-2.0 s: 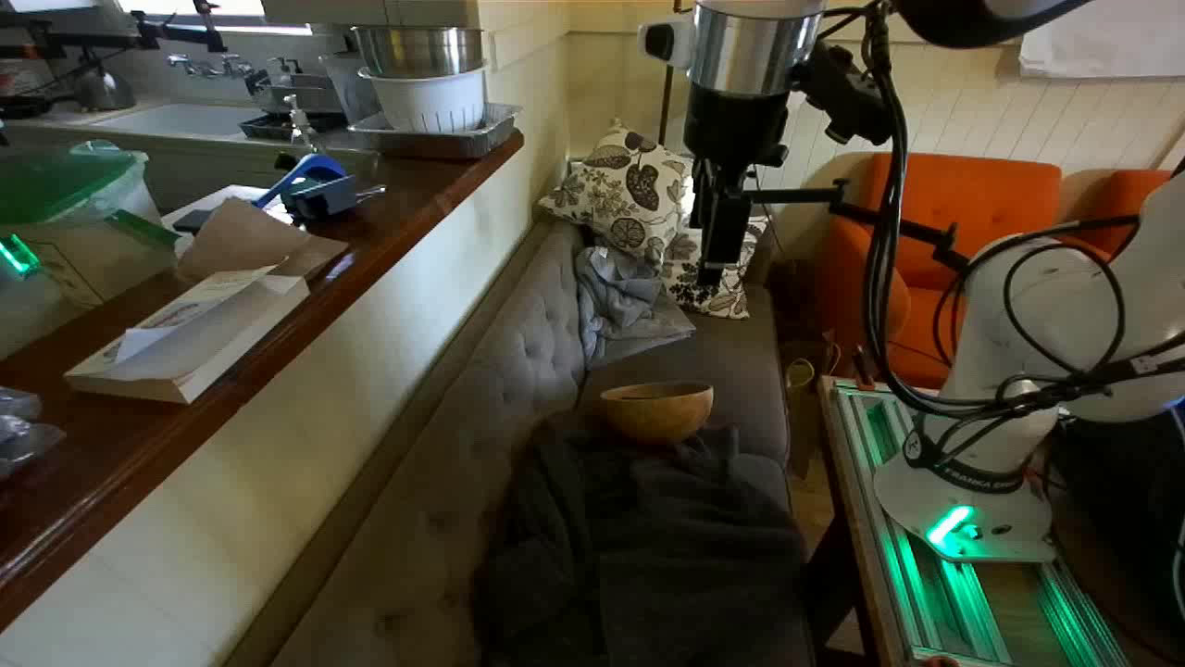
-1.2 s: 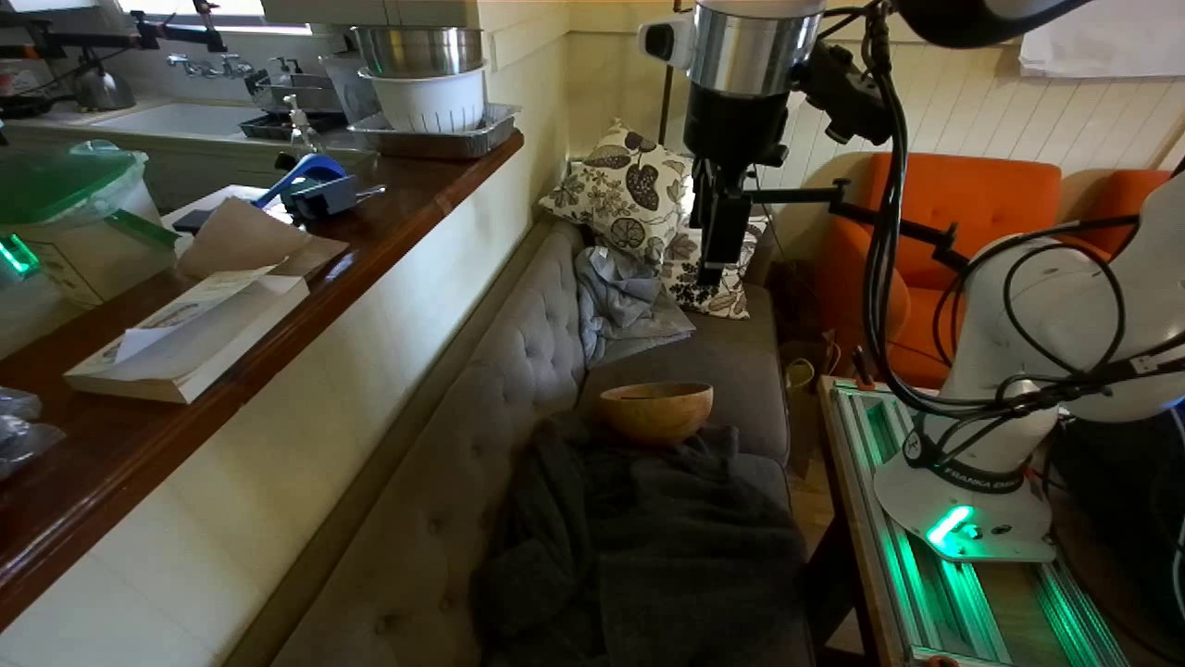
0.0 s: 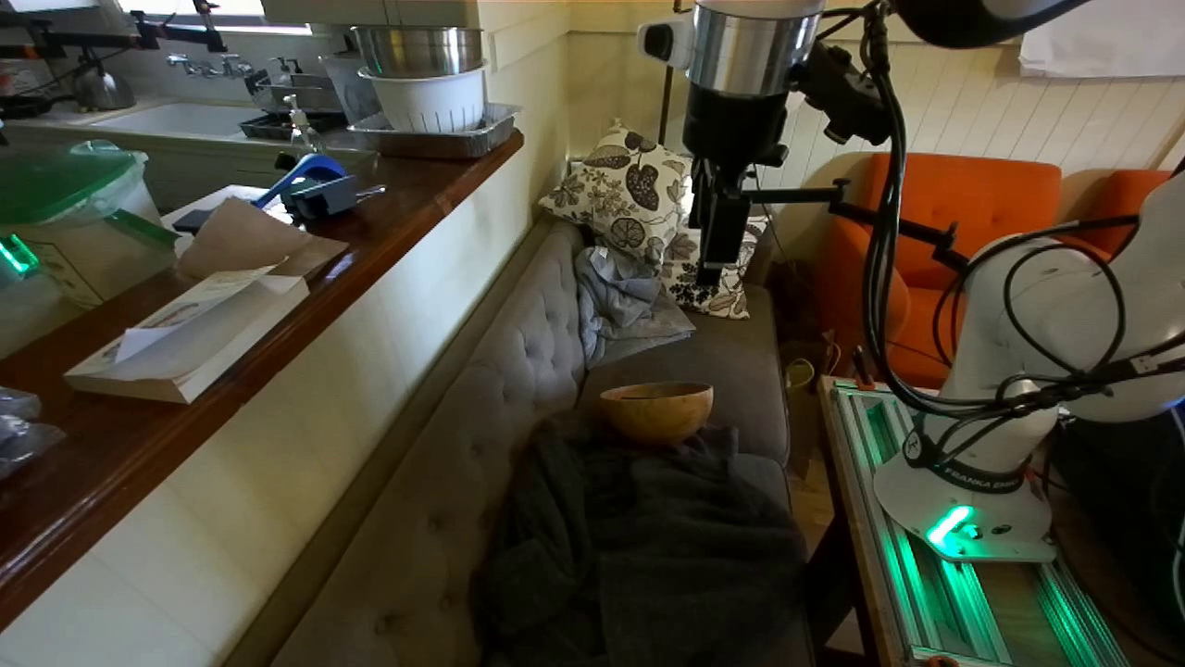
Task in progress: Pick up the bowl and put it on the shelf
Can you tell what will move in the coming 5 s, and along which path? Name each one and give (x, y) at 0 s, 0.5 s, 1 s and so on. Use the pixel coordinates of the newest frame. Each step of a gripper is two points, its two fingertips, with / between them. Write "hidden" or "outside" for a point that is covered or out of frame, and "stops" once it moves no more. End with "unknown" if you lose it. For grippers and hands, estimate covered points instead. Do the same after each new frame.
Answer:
gripper: (697, 226)/(703, 278) (655, 239)/(660, 279) (666, 283)/(668, 319) (690, 313)/(686, 346) (694, 316)/(689, 344) (729, 330)/(718, 341) (734, 360)/(724, 369) (718, 375)/(710, 381) (706, 344)/(706, 336) (697, 343)/(700, 333) (675, 351)/(685, 347)

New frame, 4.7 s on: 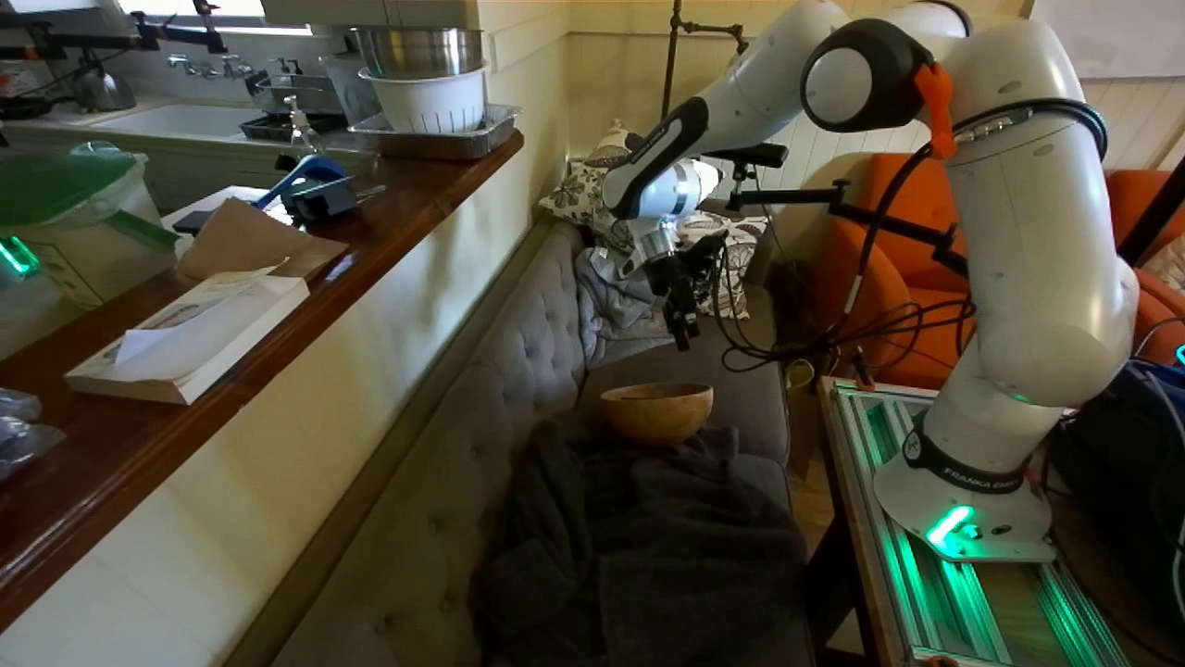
gripper: (689, 348)/(697, 336) (657, 354)/(667, 361) (649, 368)/(654, 382) (646, 369)/(651, 383) (649, 381)/(654, 397) (658, 393)/(663, 408) (675, 400)/(680, 413) (676, 402)/(681, 414) (668, 418)/(674, 430) (662, 426)/(665, 434) (657, 422)/(659, 426)

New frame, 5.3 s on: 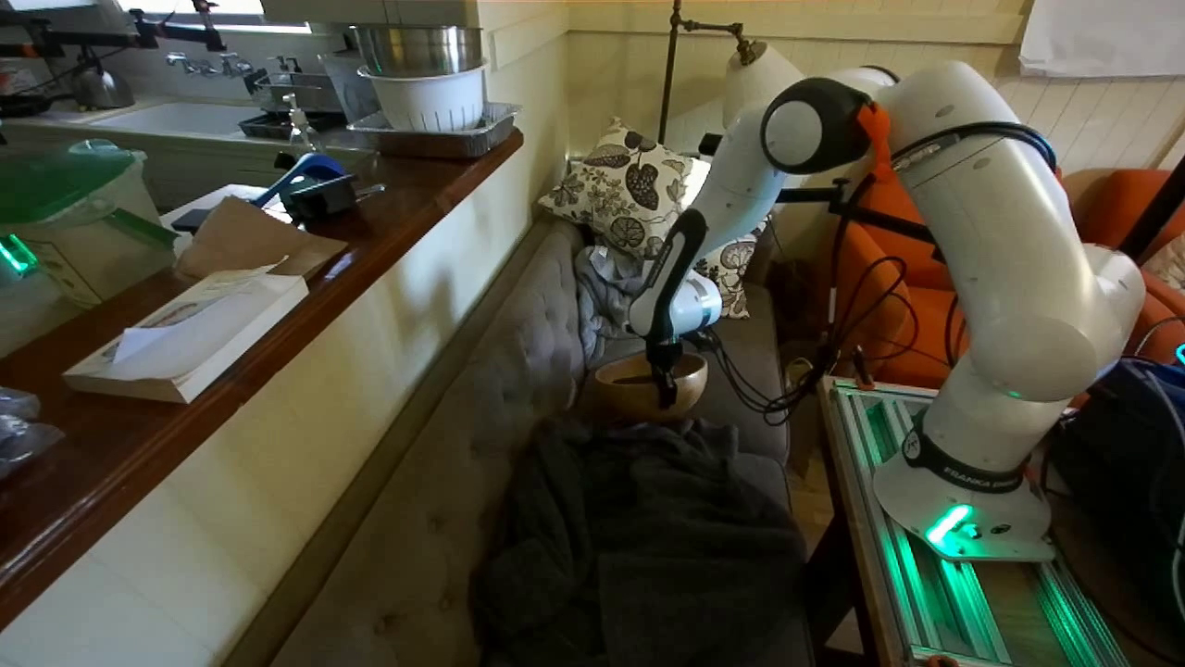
wooden bowl: (650, 387) (659, 373) (655, 376) (630, 356) (605, 335) (608, 342) (577, 329) (554, 300) (554, 267) (547, 231) (541, 196)
gripper: (664, 405)/(666, 409) (684, 381)/(687, 386) (691, 384)/(696, 389) (668, 377)/(674, 383) (656, 352)/(662, 358) (661, 357)/(666, 362) (633, 348)/(639, 354) (613, 327)/(621, 332) (620, 278)/(628, 281) (615, 239)/(623, 242) (623, 208)/(632, 212)

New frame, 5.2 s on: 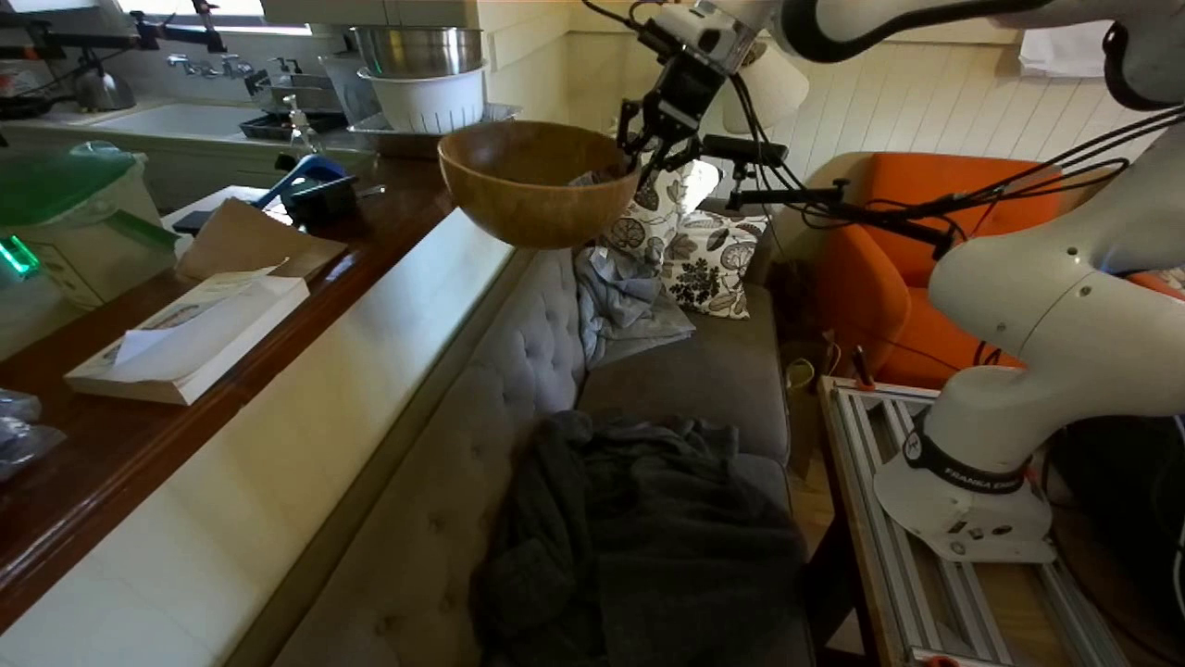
wooden bowl: (539, 182) (540, 164) (523, 168) (471, 152) (412, 172) (353, 192) (341, 213) (328, 210) (310, 198) (290, 196) (278, 193)
brown paper napkin: (255, 243) (255, 243) (255, 243) (255, 243) (255, 243) (255, 243) (255, 243) (251, 245) (244, 248) (228, 247) (214, 245)
gripper: (624, 184)/(634, 189) (628, 163)/(638, 169) (620, 181)/(630, 186) (577, 133)/(588, 139) (496, 129)/(509, 133) (459, 165)/(472, 168) (467, 201)/(480, 204) (429, 176)/(443, 180) (418, 181)/(431, 185) (397, 189)/(410, 193) (380, 190)/(392, 195)

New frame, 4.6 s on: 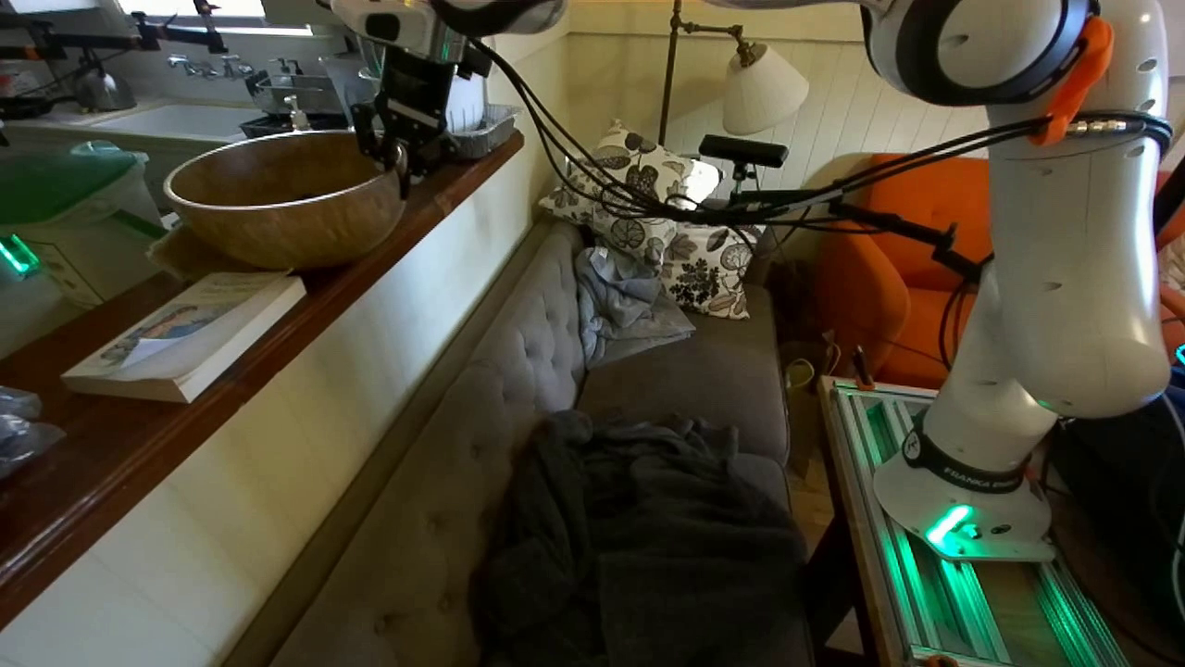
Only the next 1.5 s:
gripper: (393, 190)/(405, 194) (378, 189)/(390, 194) (363, 169)/(388, 182) (342, 119)/(407, 148)

